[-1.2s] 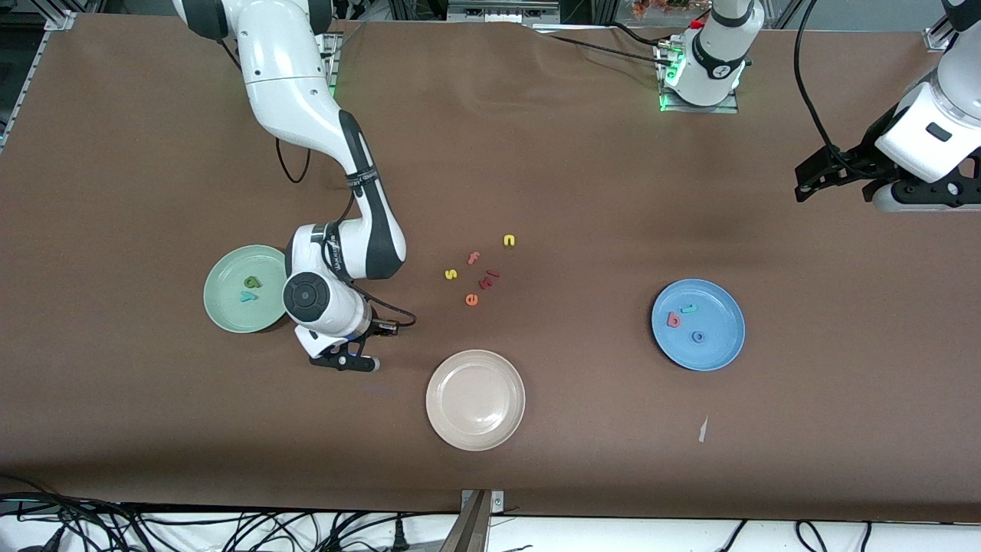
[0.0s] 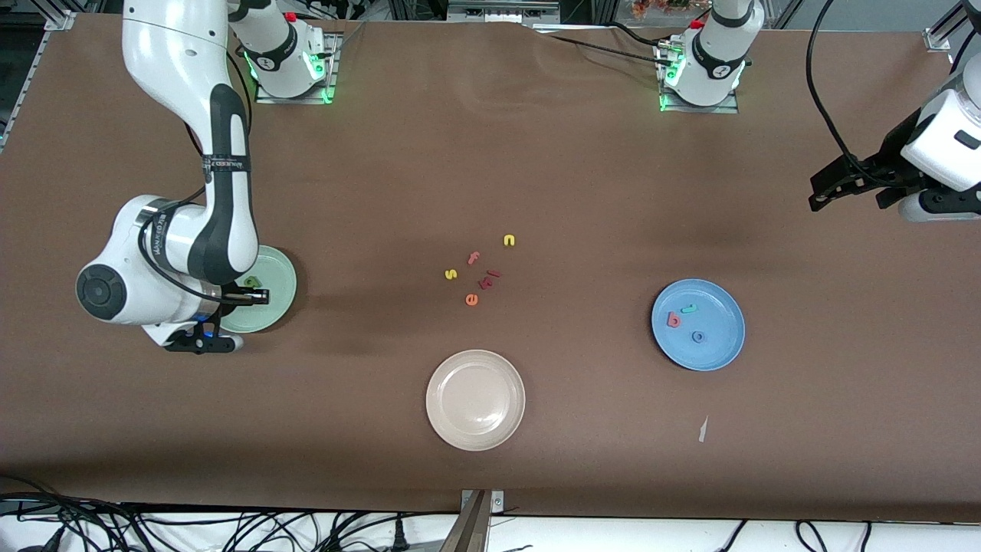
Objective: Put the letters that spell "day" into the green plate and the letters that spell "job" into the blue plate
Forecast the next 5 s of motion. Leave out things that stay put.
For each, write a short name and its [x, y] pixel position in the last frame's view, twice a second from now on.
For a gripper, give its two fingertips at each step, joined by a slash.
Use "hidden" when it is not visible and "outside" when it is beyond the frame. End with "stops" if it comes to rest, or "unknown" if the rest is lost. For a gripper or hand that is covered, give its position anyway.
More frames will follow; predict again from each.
robot's right gripper: [254, 297]/[267, 297] [253, 290]/[265, 290] [237, 282]/[275, 283] [243, 281]/[284, 282] [255, 274]/[298, 276] [209, 254]/[256, 251] [140, 211]/[192, 207] [108, 178]/[165, 174] [102, 178]/[159, 175] [93, 192]/[152, 190] [91, 197]/[151, 195]

